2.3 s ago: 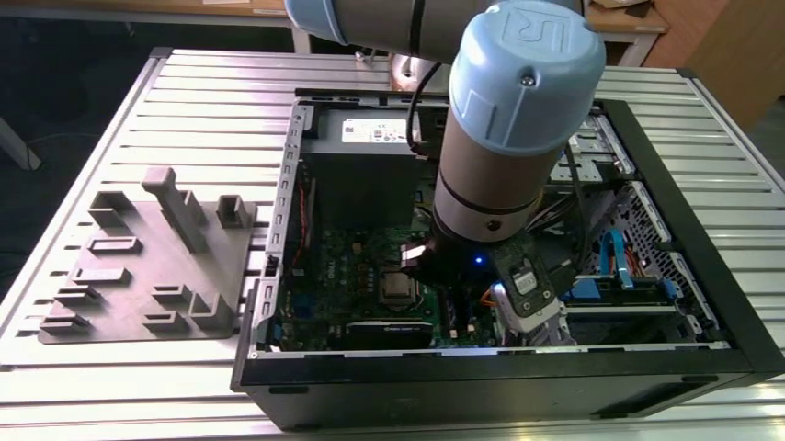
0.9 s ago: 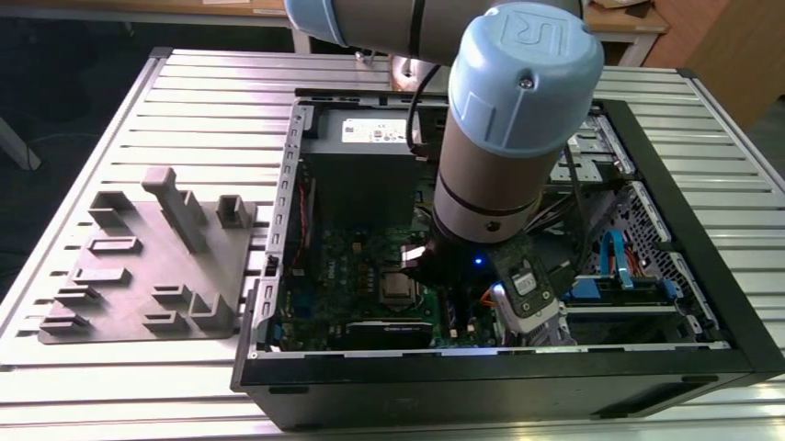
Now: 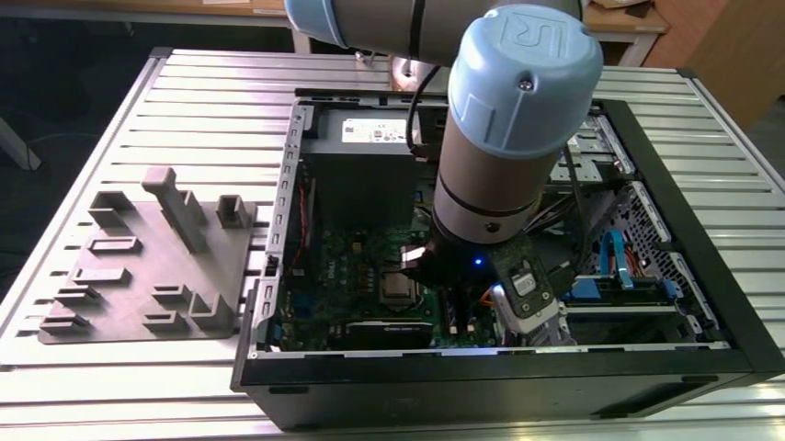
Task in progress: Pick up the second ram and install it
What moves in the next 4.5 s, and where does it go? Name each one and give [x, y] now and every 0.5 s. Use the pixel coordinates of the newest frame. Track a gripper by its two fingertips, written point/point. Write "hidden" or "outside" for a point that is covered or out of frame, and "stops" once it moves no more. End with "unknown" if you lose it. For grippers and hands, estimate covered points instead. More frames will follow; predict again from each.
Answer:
gripper: [455, 301]/[455, 301] [455, 302]/[455, 302] [455, 301]/[455, 301] [457, 296]/[457, 296] [458, 294]/[458, 294] [457, 292]/[457, 292] [456, 286]/[456, 286] [455, 281]/[455, 281] [455, 275]/[455, 275] [455, 273]/[455, 273]

